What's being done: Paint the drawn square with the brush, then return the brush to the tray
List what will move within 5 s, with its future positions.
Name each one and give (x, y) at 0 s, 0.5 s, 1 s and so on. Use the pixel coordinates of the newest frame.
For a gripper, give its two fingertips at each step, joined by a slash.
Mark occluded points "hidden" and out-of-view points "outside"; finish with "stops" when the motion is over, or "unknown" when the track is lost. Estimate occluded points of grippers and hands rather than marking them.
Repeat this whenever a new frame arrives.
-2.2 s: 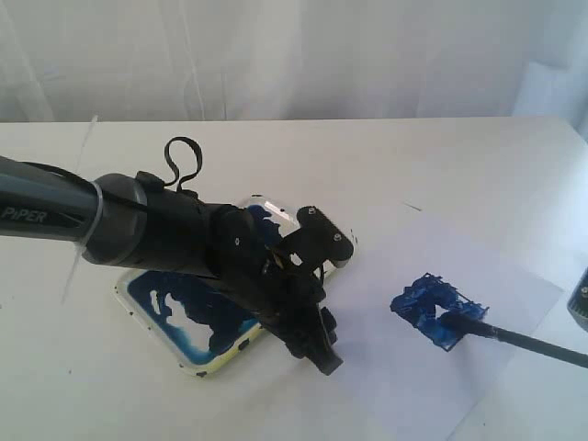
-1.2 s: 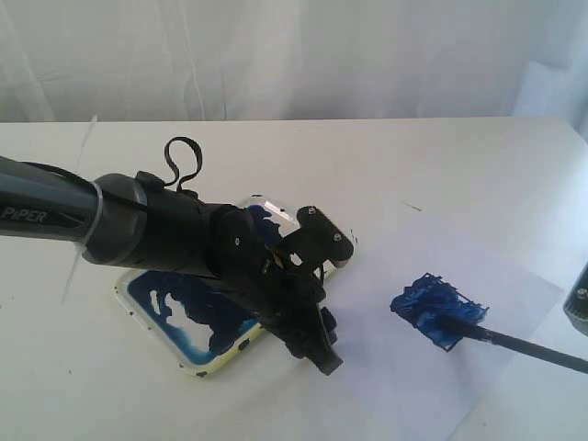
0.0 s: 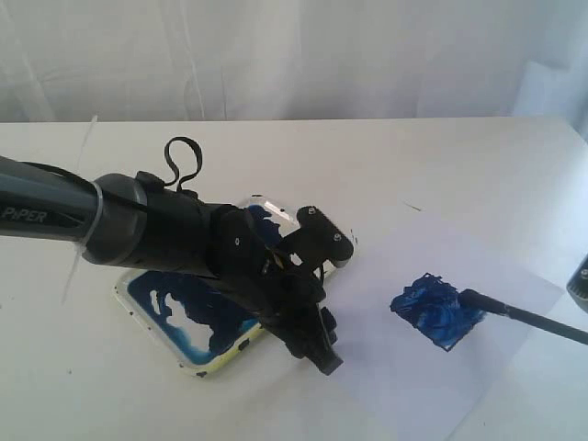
black paintbrush: (584, 337) (586, 344) (577, 357) (569, 369) (569, 371) (571, 370) (574, 358) (577, 324) (575, 294) (569, 287) (557, 287)
robot's left gripper: (304, 316)/(335, 350) (304, 316)/(335, 350) (304, 316)/(335, 350) (304, 316)/(335, 350) (304, 316)/(335, 350) (304, 316)/(335, 350) (304, 316)/(335, 350) (304, 316)/(335, 350) (305, 308)/(337, 342) (310, 281)/(344, 315) (302, 304)/(309, 314)

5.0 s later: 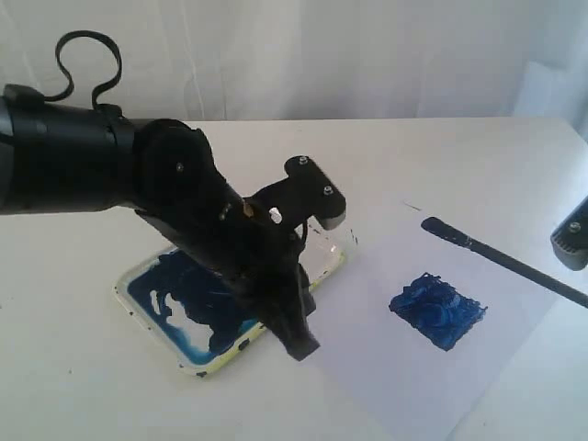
black paintbrush: (557, 287) (479, 246) (420, 226) (387, 235) (354, 244) (333, 252) (331, 257) stops
robot's left gripper: (302, 304)/(309, 314) (162, 285)/(165, 287) (82, 255)/(85, 256) (72, 244)/(76, 245) (71, 245)/(75, 246) (71, 245)/(75, 246) (71, 245)/(75, 246) (71, 245)/(74, 246) (62, 248)/(66, 248) outside outside
robot's right gripper: outside (549, 280)/(556, 273) (490, 232)/(493, 225) (463, 240)/(463, 232) (415, 225)/(414, 218) (413, 235)/(412, 227) (413, 235)/(414, 217) (438, 216)/(441, 214) (520, 225)/(520, 225) (577, 269)/(577, 269) outside

